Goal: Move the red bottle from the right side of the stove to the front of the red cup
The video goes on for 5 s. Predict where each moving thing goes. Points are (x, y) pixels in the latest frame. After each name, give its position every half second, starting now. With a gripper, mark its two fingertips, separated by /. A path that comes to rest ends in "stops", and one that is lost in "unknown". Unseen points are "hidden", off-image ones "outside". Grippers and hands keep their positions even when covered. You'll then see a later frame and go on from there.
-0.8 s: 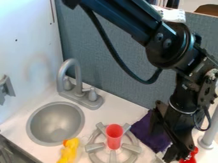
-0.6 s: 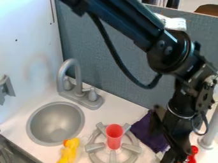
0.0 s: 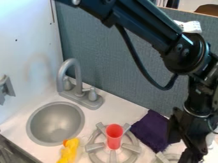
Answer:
red bottle: hidden (188, 159) (188, 159) (188, 159) (173, 158) (158, 157) hidden hidden hidden hidden hidden
black robot gripper: (172, 142)/(183, 162) (179, 141)/(190, 162) (181, 144)/(191, 162) (184, 148)/(190, 159) (169, 144)/(174, 154) (148, 144)/(153, 154) (133, 157)/(138, 162) outside outside outside outside

